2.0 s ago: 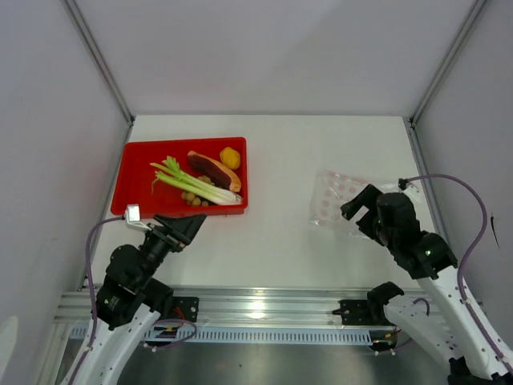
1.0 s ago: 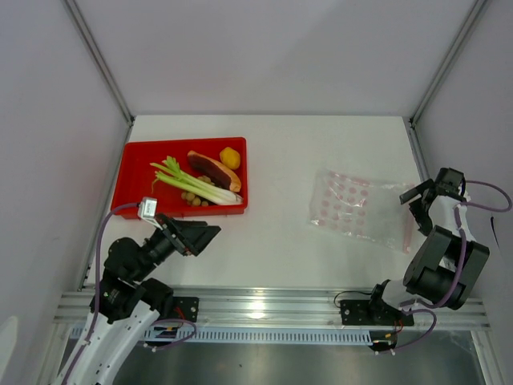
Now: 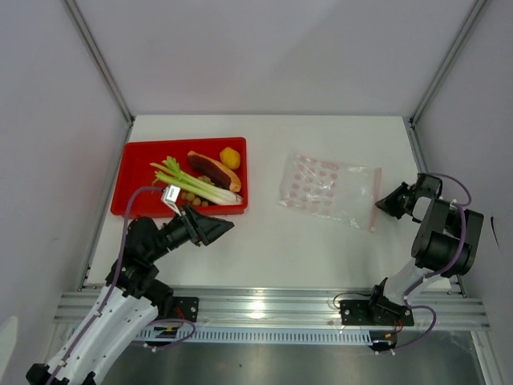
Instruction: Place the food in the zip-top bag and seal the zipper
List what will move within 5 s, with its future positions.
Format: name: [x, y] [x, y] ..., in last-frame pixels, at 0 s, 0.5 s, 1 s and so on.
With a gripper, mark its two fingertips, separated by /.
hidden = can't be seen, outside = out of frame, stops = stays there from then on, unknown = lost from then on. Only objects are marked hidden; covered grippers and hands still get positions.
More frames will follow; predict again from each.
clear zip-top bag with pink dots: [331, 190] [314, 184] [305, 180] [305, 180] [303, 180] [292, 182] [289, 185] [289, 189] [293, 191] [298, 191] [303, 192]
robot's left gripper: [226, 221]/[233, 222] [241, 222]/[248, 225] [268, 220]/[278, 228] [265, 224]/[275, 231] [268, 228]/[279, 234] [276, 213]/[297, 224] [271, 206]/[292, 216] [275, 205]/[292, 215] [290, 216]/[290, 216] [293, 206]/[293, 206] [297, 205]/[297, 205]
robot's right gripper: [377, 203]/[378, 204] [351, 195]/[351, 195] [350, 186]/[359, 194] [345, 192]/[351, 199] [336, 190]/[336, 190] [307, 177]/[307, 177] [296, 195]/[296, 195] [296, 195]/[296, 195] [294, 196]/[296, 197] [307, 203]/[319, 208] [320, 214]/[330, 220]

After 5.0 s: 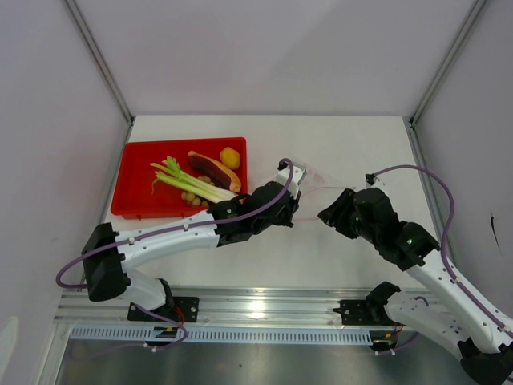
clear zip-top bag with pink dots: [303, 192] [306, 194] [309, 197] [311, 201] [314, 205] [318, 203] [322, 202] [329, 204] [337, 206] [344, 208] [336, 206]
robot's left gripper: [297, 205]/[297, 205] [296, 205]/[296, 205] [298, 211]/[298, 211] [299, 204]/[318, 218] [311, 200]/[330, 214] [320, 203]/[320, 203] [324, 197]/[324, 197] [320, 201]/[320, 201] [314, 207]/[330, 212] [255, 197]/[277, 202] [197, 189]/[222, 182]
robot's right gripper: [320, 214]/[331, 220] [328, 212]/[336, 218] [336, 208]/[336, 208] [355, 182]/[355, 182] [341, 193]/[341, 193] [336, 194]/[348, 194] [329, 207]/[338, 208] [350, 198]/[350, 198] [360, 201]/[360, 201] [337, 203]/[337, 203] [322, 200]/[322, 200]

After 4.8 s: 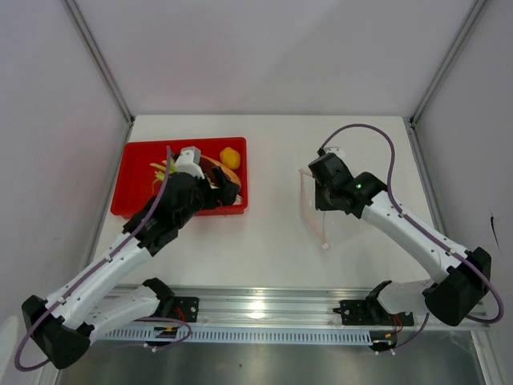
dark red and orange meat slab: [215, 170] [215, 170] [215, 170] [215, 171] [216, 171] [219, 169] [212, 171] [216, 172] [218, 174] [220, 177] [221, 180]
celery stalk: [196, 184] [196, 184] [196, 184] [196, 185] [196, 186] [197, 185] [193, 191] [189, 197] stops
robot's left gripper: [212, 189]/[237, 186] [196, 187]/[220, 177] [217, 169]/[238, 154] [213, 179]/[230, 161] [214, 186]/[229, 169] [219, 179]/[222, 174] [210, 174]/[210, 174] [211, 169]/[212, 169] [219, 183]/[220, 182] [222, 191]/[236, 182] [228, 196]/[241, 188]

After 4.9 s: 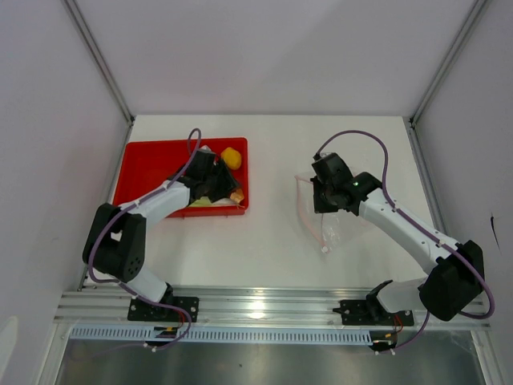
dark red and orange meat slab: [221, 180] [222, 182] [225, 179] [231, 169] [248, 191] [270, 233] [285, 250] [294, 247] [297, 248] [305, 250] [309, 249]
robot's left gripper: [228, 195]/[241, 187] [228, 200]/[240, 192] [234, 200]/[238, 197] [232, 189]/[233, 189] [245, 211]/[246, 211] [248, 263]/[248, 263] [262, 275]/[262, 275] [274, 265]/[274, 265] [280, 263]/[280, 263] [289, 268]/[289, 268] [295, 262]/[295, 262]
robot's right gripper: [319, 208]/[319, 208] [319, 208]/[319, 208] [319, 207]/[319, 207] [319, 207]/[319, 207] [322, 207]/[322, 207] [326, 206]/[326, 206] [321, 212]/[321, 212] [318, 216]/[318, 216] [318, 218]/[318, 218] stops

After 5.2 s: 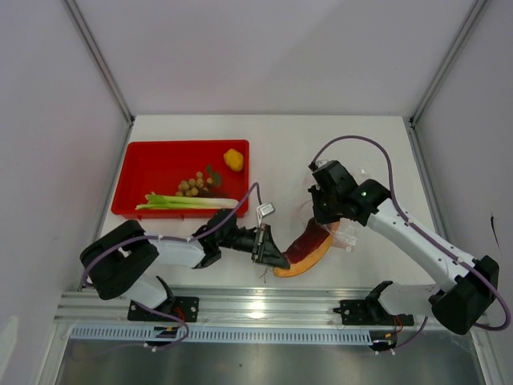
clear zip-top bag with pink dots: [333, 209] [328, 220] [323, 221] [318, 217] [305, 209] [295, 202] [296, 202] [304, 207] [312, 212] [316, 212] [317, 211]
dark red and orange meat slab: [309, 249] [298, 246] [315, 241] [317, 228] [311, 221] [303, 213] [303, 212] [309, 216] [316, 220] [320, 219] [321, 220]
robot's left gripper: [289, 266]/[290, 266] [282, 268]/[282, 268] [302, 260]/[302, 260] [312, 246]/[312, 246] [312, 239]/[313, 238] [300, 233]/[300, 233] [306, 230]/[306, 229] [292, 234]/[310, 229] [283, 236]/[296, 238] [284, 245]/[296, 246] [290, 236]/[299, 237]
robot's right gripper: [316, 218]/[316, 218] [312, 223]/[312, 223] [308, 225]/[308, 225] [308, 222]/[308, 222] [304, 220]/[304, 220] [308, 220]/[308, 220] [303, 222]/[303, 222] [306, 221]/[306, 221] [312, 219]/[312, 219] stops

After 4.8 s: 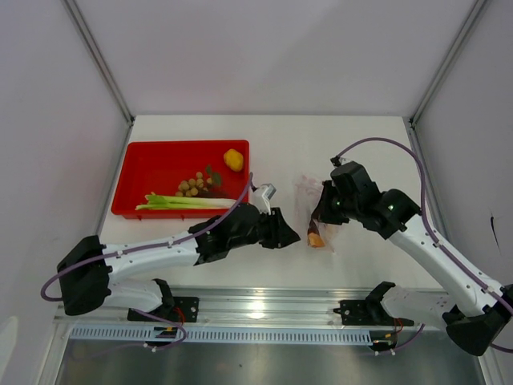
clear zip-top bag with pink dots: [317, 211] [317, 213] [316, 213] [319, 208] [329, 200] [338, 191] [353, 199] [350, 216] [343, 218] [339, 217] [338, 216]
dark red and orange meat slab: [321, 219] [321, 221] [319, 222] [321, 219] [322, 220] [333, 212] [356, 216] [355, 229] [350, 230] [346, 229] [344, 229]
robot's left gripper: [293, 236]/[299, 237] [289, 234]/[301, 234] [289, 234]/[302, 234] [310, 219]/[310, 219] [336, 196]/[336, 196] [334, 196]/[334, 196] [341, 198]/[341, 198] [312, 235]/[316, 234] [265, 203]/[287, 207] [170, 200]/[193, 183] [157, 211]/[175, 189]
robot's right gripper: [313, 215]/[313, 215] [313, 215]/[313, 215] [312, 216]/[312, 216] [322, 207]/[322, 207] [353, 174]/[353, 174] [354, 177]/[354, 177] [369, 169]/[369, 169] [338, 209]/[338, 209] [331, 205]/[331, 205] [325, 203]/[325, 203] [324, 202]/[324, 202]

